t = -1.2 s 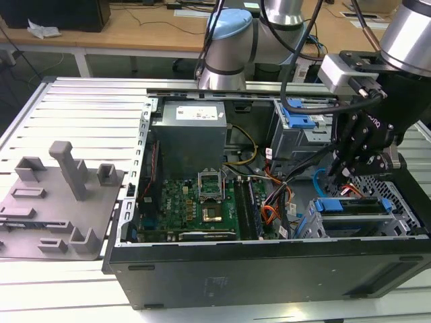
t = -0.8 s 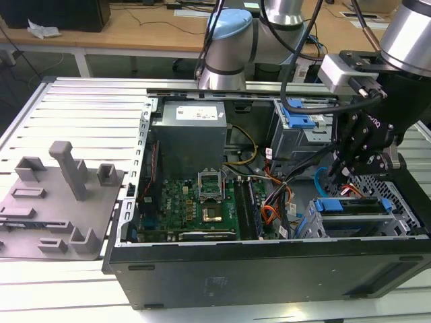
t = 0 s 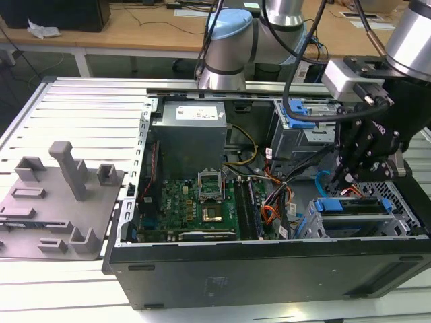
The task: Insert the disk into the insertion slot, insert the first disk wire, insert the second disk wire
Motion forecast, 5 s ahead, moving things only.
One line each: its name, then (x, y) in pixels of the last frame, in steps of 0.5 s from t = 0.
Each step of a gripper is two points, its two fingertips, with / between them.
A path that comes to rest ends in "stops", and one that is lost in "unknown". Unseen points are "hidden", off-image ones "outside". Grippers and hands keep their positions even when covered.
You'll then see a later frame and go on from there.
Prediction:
blue SATA data cable: (321, 183) (324, 185) (328, 186) (331, 188) stops
gripper: (341, 180)/(343, 183) (346, 188)/(348, 192) (350, 196)/(352, 200) (354, 198)/(356, 201) (354, 200)/(356, 203) (353, 202)/(355, 205) (353, 201)/(355, 205) (353, 196)/(355, 199) (352, 192)/(354, 195) (352, 189)/(354, 192) (356, 189)/(357, 192)

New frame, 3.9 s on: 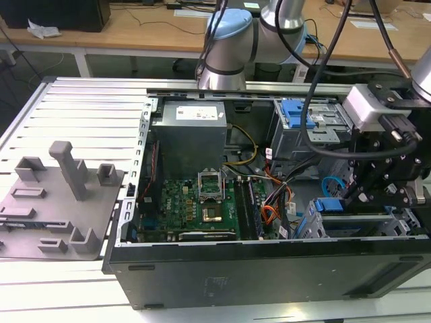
gripper: (353, 193)/(354, 196) (352, 189)/(354, 193) (355, 189)/(357, 192) (356, 190)/(358, 193) (356, 190)/(358, 193) (357, 192)/(359, 195) (357, 193)/(359, 197) (356, 193)/(359, 197) (361, 184)/(366, 191) (368, 181)/(368, 181) (357, 181)/(357, 181)

